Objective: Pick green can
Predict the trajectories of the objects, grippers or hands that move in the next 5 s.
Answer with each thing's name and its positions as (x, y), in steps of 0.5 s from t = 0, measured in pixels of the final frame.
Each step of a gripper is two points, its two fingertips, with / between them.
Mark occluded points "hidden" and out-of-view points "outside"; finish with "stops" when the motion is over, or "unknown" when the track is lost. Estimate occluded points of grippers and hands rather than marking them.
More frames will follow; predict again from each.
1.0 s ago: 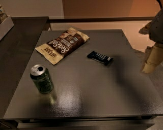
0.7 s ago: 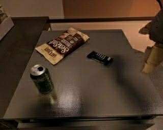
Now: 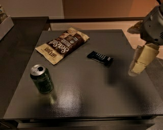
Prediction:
green soda can: (42, 79) (42, 79) (42, 79) (42, 79) (42, 79) (42, 79) (42, 79) (42, 79) (42, 79) (42, 79) (44, 74)
robot gripper: (132, 75)/(128, 31) (112, 78)/(109, 33) (94, 81)/(91, 37) (80, 87)/(77, 41) (66, 92)/(62, 47) (55, 96)/(52, 51) (49, 98)/(45, 53) (45, 97)/(43, 55) (42, 94)/(41, 59) (39, 85)/(41, 68) (42, 80)/(43, 63)

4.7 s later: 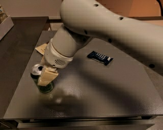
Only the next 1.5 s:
green soda can: (43, 78) (45, 72) (50, 61) (57, 48)
robot gripper: (40, 85)/(41, 68) (43, 77)/(44, 61) (49, 66)/(50, 49) (57, 54)/(58, 36)

